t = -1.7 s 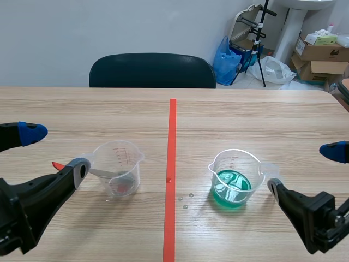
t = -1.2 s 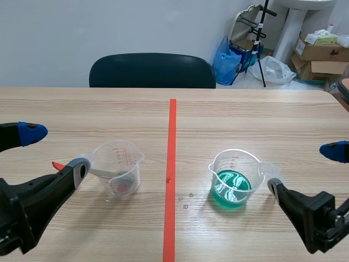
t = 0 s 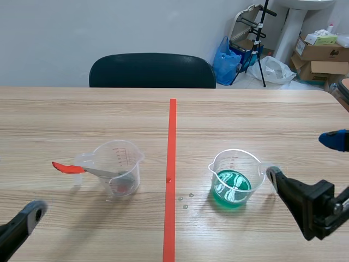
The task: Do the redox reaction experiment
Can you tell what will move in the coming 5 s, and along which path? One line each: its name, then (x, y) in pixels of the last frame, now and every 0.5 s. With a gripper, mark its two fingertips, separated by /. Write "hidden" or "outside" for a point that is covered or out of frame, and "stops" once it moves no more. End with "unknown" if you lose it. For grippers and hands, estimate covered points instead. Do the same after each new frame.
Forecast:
metal plate with red taped handle: (94, 174) (94, 174) (94, 174) (94, 174) (94, 174) (94, 173) (95, 172) (96, 170) (101, 162) (103, 157) (106, 152)
robot's left gripper: outside/(32, 192) outside outside outside outside outside stops
robot's right gripper: (277, 169)/(326, 139) (252, 137)/(299, 102) (175, 149)/(216, 98) (120, 180)/(155, 126) (76, 190)/(114, 136) (66, 177)/(108, 124) (71, 173)/(112, 124) (80, 160)/(106, 129) (91, 147)/(100, 137) (92, 138)/(93, 136) (94, 136)/(95, 135)

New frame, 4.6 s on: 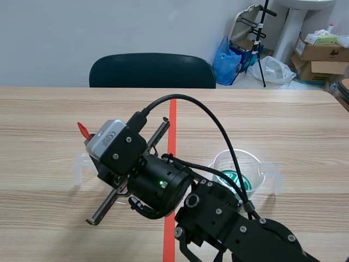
metal plate with red taped handle: (103, 156) (106, 151) (104, 139) (102, 123) (100, 107) (96, 96) (93, 92) stops
robot's right gripper: (92, 138)/(93, 136) (98, 132)/(99, 131) (99, 119)/(100, 118) (100, 89)/(101, 88) (95, 75)/(97, 74) (88, 59)/(90, 59) (86, 55)/(87, 54) stops

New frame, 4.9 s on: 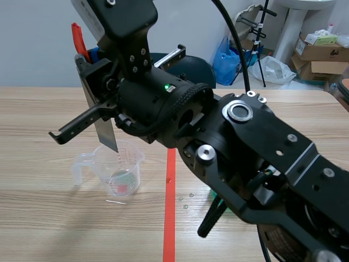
metal plate with red taped handle: (93, 92) (93, 92) (93, 92) (109, 93) (135, 94) (161, 96) (201, 102) (250, 110) (264, 106) stops
robot's right gripper: (86, 55)/(87, 54) (86, 55)/(87, 54) (86, 55)/(87, 54) (86, 55)/(87, 54) (98, 56)/(99, 55) (150, 52)/(152, 51) (206, 80)/(208, 79) (264, 78)/(265, 77) (276, 73)/(277, 72) stops

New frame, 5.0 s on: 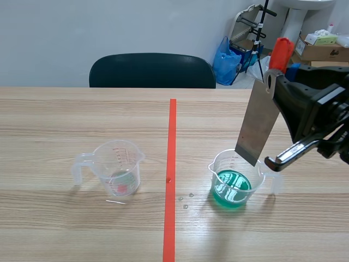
robot's left gripper: outside outside outside outside outside outside outside (48, 149)/(48, 149) (164, 120)/(164, 120) (206, 121)/(206, 121) (222, 122)/(222, 122)

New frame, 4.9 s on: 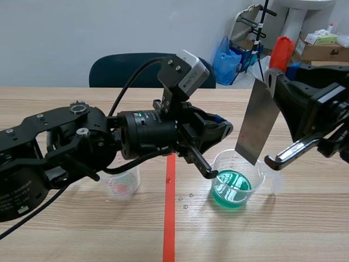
robot's left gripper: (223, 122)/(223, 122) (223, 122)/(223, 122) (205, 125)/(205, 125) (58, 155)/(58, 155) outside outside stops

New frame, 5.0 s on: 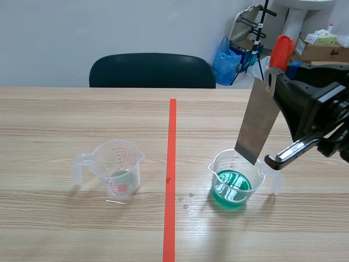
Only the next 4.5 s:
metal plate with red taped handle: (264, 103) (264, 102) (264, 102) (264, 102) (263, 105) (257, 121) (251, 136) (246, 147) (243, 153) (240, 157)
robot's right gripper: (276, 69)/(278, 68) (276, 69)/(278, 68) (276, 68)/(278, 67) (276, 68)/(278, 67) (272, 71)/(274, 70) (266, 91)/(267, 91) (259, 105)/(260, 104) (255, 123)/(256, 122) (249, 131)/(250, 131) (246, 136)/(247, 135)

